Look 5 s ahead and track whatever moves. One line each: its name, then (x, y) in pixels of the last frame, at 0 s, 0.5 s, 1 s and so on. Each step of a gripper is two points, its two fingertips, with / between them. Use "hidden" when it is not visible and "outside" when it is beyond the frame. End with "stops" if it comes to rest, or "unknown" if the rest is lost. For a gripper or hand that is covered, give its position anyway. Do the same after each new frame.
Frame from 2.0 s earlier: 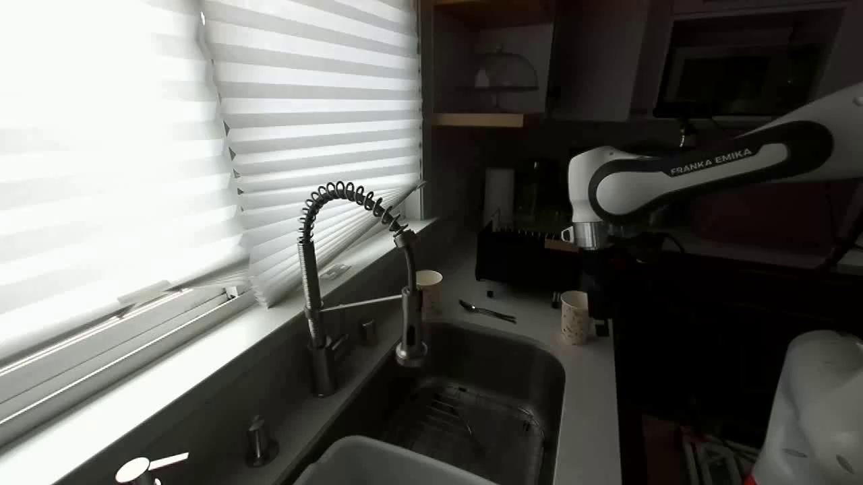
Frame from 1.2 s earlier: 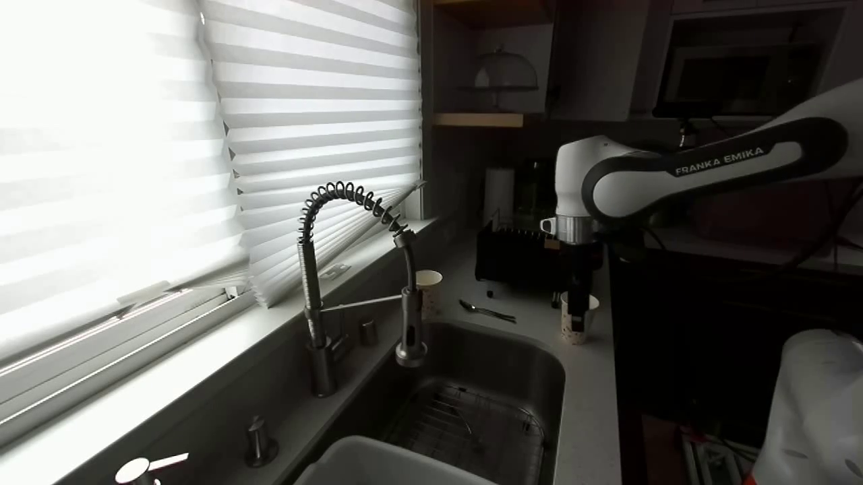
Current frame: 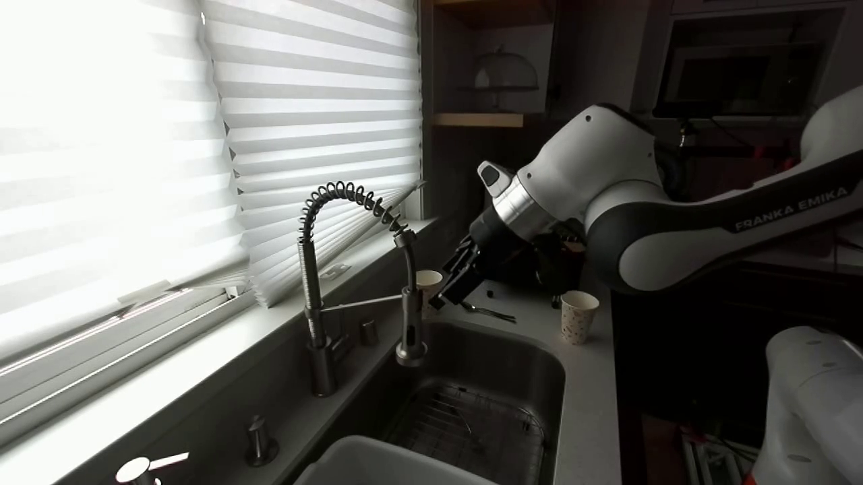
gripper: (445, 271)/(434, 303) (429, 284)/(416, 315) (431, 286)/(417, 316) (435, 285)/(421, 313) (442, 282)/(426, 307) (470, 303)/(456, 328) (510, 307)/(501, 331) (536, 284)/(530, 304) (531, 282)/(527, 303) (483, 272)/(479, 289) (440, 272)/(431, 283)

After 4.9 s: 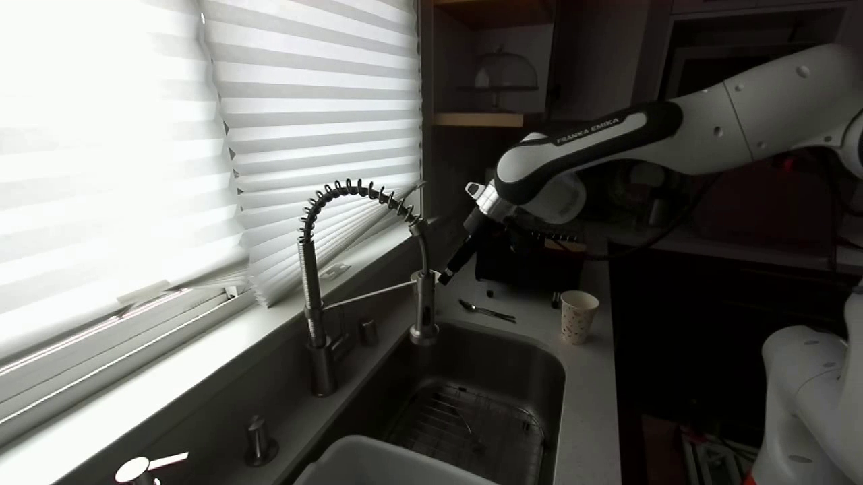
gripper: (451, 272)/(443, 284) (415, 277)/(406, 288) (389, 284)/(386, 295) (374, 289)/(373, 299) (371, 291)/(370, 301) (359, 291)/(358, 303) (349, 291)/(349, 305) (343, 297)/(344, 307) (341, 298)/(342, 313) (336, 306)/(337, 313) (335, 310)/(335, 312)

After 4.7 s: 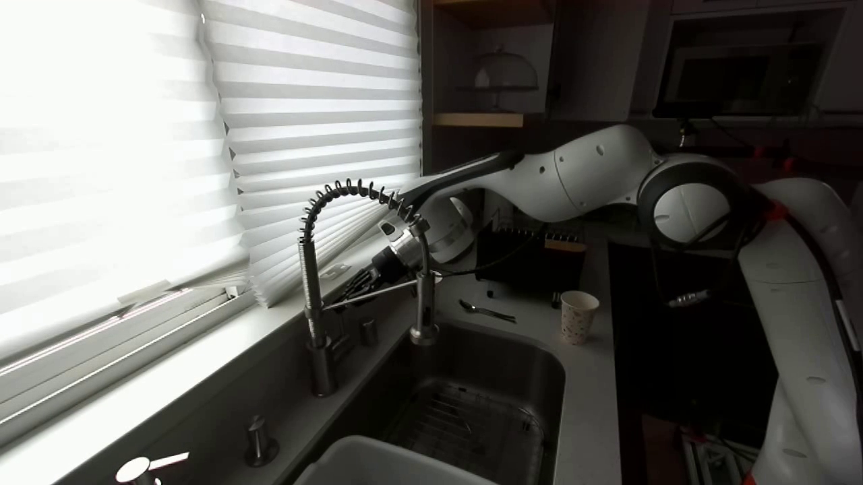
gripper: (335, 309)/(336, 312) (335, 310)/(335, 312) (335, 310)/(335, 312) (336, 309)/(336, 312) (337, 309)/(337, 311) (340, 307)/(340, 312) (357, 297)/(357, 310) (371, 285)/(373, 297) (415, 282)/(416, 290) (450, 291)/(452, 298) (452, 292)/(455, 299)

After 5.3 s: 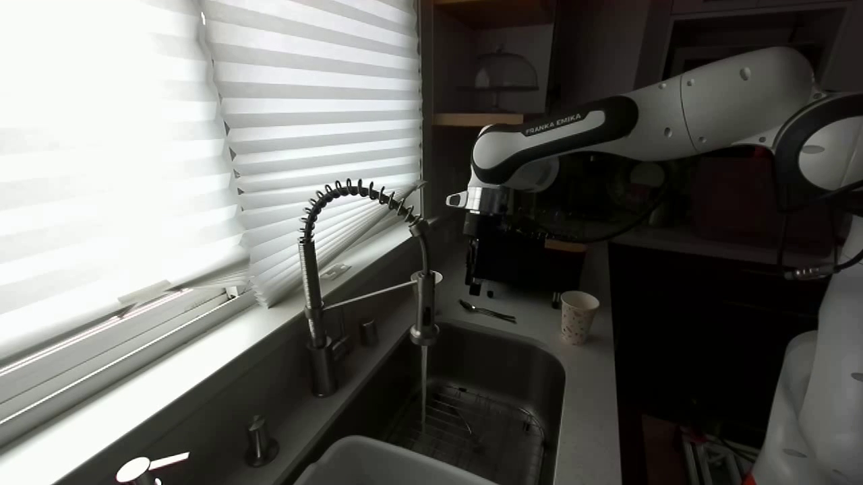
patterned paper cup: (578, 317) (578, 317) (578, 317) (578, 317) (578, 317) (578, 317) (578, 317) (578, 317) (578, 317) (577, 317) (562, 308)
gripper: (470, 286)/(475, 295) (520, 274)/(529, 281) (574, 267)/(580, 274) (613, 267)/(612, 276) (614, 268)/(611, 278) (609, 273)/(602, 284) (604, 280)/(595, 292) (597, 290)/(590, 298) (589, 298)/(585, 301) (585, 301)/(584, 302) (576, 295)/(575, 295)

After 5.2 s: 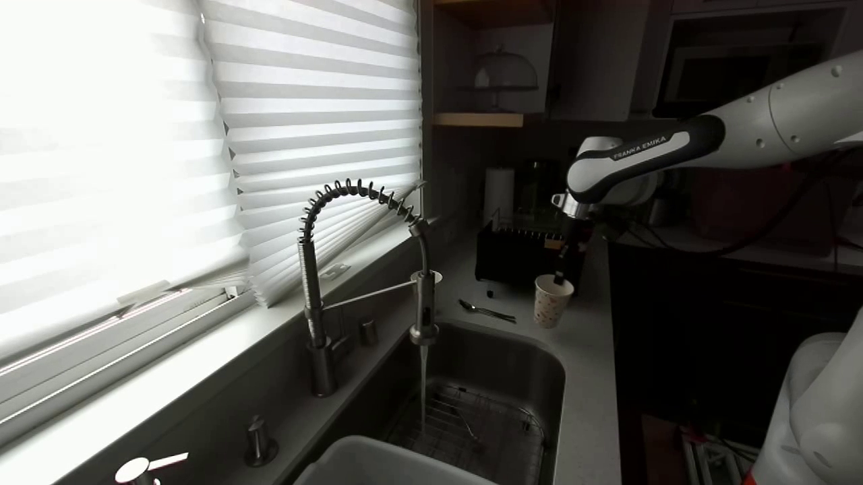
patterned paper cup: (552, 300) (506, 303) (492, 310) (477, 318) (456, 331) (446, 349) (436, 356) (428, 361) (423, 364) (427, 366) (438, 367)
gripper: (559, 285)/(559, 285) (510, 281)/(510, 281) (493, 292)/(493, 292) (486, 293)/(486, 294) (463, 308)/(463, 309) (453, 326)/(453, 326) (446, 331)/(446, 332) (437, 335)/(437, 336) (433, 340)/(432, 340) stops

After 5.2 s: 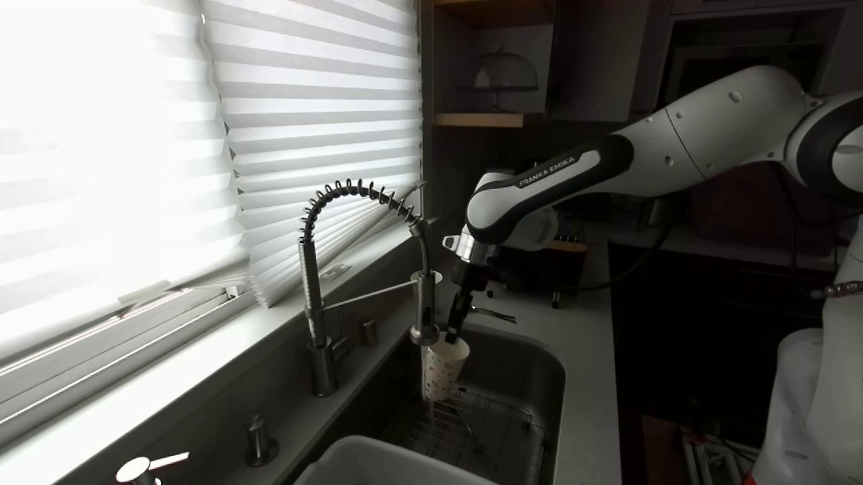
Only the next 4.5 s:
patterned paper cup: (442, 368) (512, 335) (558, 306) (568, 307) (566, 318) stops
gripper: (450, 342)/(450, 343) (518, 314)/(518, 314) (568, 283)/(568, 283) (580, 289)/(579, 289) (578, 301)/(577, 302) (581, 282)/(568, 286) (563, 222)/(543, 231) (501, 213)/(480, 223) (461, 232)/(442, 241) (447, 249)/(428, 257)

